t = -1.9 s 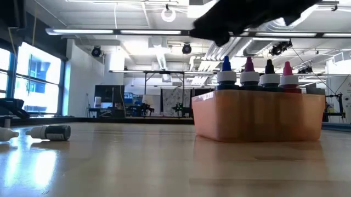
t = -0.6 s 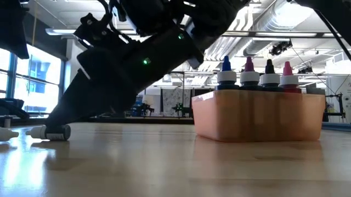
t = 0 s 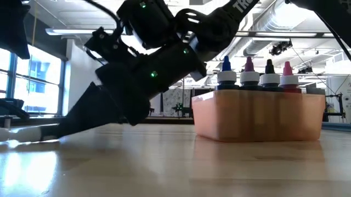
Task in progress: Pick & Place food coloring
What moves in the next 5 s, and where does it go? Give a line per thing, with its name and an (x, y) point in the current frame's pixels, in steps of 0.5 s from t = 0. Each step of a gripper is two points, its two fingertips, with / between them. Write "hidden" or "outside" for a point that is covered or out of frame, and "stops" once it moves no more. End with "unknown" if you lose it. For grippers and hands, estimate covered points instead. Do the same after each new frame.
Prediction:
dark bottle with white cap: (37, 134) (26, 135) (23, 135) (19, 135) (23, 136) (30, 137) (27, 137) stops
robot's left gripper: (25, 58)/(26, 59) (26, 58)/(27, 59) (19, 55)/(20, 44) outside (6, 119)/(9, 123) (16, 143)/(18, 149) (39, 141)/(43, 145) (28, 140)/(30, 145) (41, 134)/(47, 138) (32, 137)/(38, 142) (27, 139)/(35, 143)
robot's right gripper: (61, 129)/(64, 127) (52, 128)/(55, 121) (16, 97)/(26, 89) (33, 117)/(41, 107) (32, 116)/(39, 106) (38, 123)/(44, 112) (45, 135)/(49, 124) (44, 138)/(46, 130) (40, 133)/(45, 128) (52, 138)/(57, 132) (58, 141)/(64, 134)

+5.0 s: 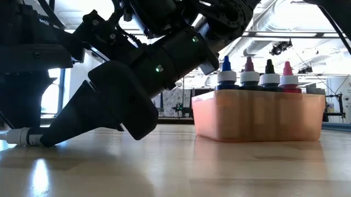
dark bottle with white cap: (26, 136) (25, 136) (61, 116) (148, 81) hidden hidden hidden hidden hidden hidden hidden
robot's left gripper: (27, 139)/(35, 143) (31, 136)/(39, 140) (38, 134)/(46, 137) (22, 123)/(33, 127) (29, 126)/(40, 129) (31, 125)/(42, 129) (34, 124)/(45, 127) (34, 124)/(45, 128) (18, 80)/(24, 85) outside outside
robot's right gripper: (58, 141)/(64, 134) (54, 138)/(59, 132) (61, 118)/(63, 116) (156, 81)/(153, 78) (234, 96)/(230, 95) (232, 97)/(228, 95) (246, 77)/(240, 77) (243, 94)/(236, 90) (212, 53)/(206, 50) (154, 31)/(152, 34) (172, 51)/(165, 54)

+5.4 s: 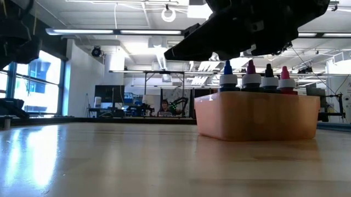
robot's left gripper: outside outside outside outside outside outside outside outside (13, 124)/outside (15, 100)/outside outside

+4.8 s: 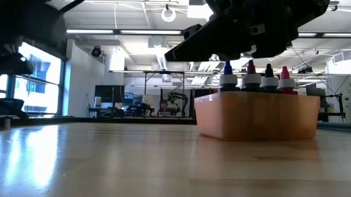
bottle with white cap: hidden hidden hidden hidden hidden hidden (67, 95) (192, 64) (213, 90) hidden hidden
robot's left gripper: outside outside outside outside outside outside (67, 104)/(75, 101) (195, 65)/(199, 62) (219, 88)/(224, 85) (219, 96)/(223, 94) (216, 87)/(224, 81)
robot's right gripper: (174, 52)/(166, 54) (176, 57)/(168, 58) (176, 57)/(168, 57) (176, 58)/(168, 58) (176, 59)/(168, 59) (176, 59)/(168, 59) (196, 17)/(190, 20) (246, 30)/(241, 34) (248, 47)/(242, 49) (240, 46)/(237, 46) (240, 45)/(237, 46)

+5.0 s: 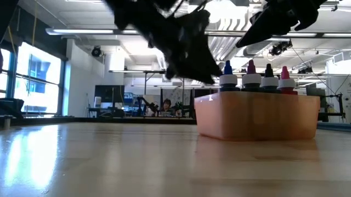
robot's left gripper: (216, 87)/(224, 81) (102, 42)/(102, 37) outside outside outside outside outside outside outside outside outside
robot's right gripper: (240, 45)/(237, 46) (231, 22)/(227, 25) (225, 38)/(221, 40) (215, 60)/(211, 59) (211, 69)/(207, 67) (210, 65)/(205, 64) (210, 65)/(204, 63) (210, 64)/(205, 62) stops

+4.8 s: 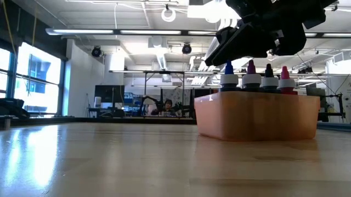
robot's left gripper: outside outside outside outside outside outside outside outside outside outside (16, 134)/outside
robot's right gripper: (212, 62)/(206, 62) (212, 62)/(205, 61) (211, 62)/(205, 61) (213, 60)/(206, 60) (213, 60)/(206, 60) (211, 57)/(204, 57) (211, 56)/(204, 57) (212, 59)/(205, 60) (206, 44)/(200, 45) (197, 16)/(192, 19) (198, 20)/(193, 23)

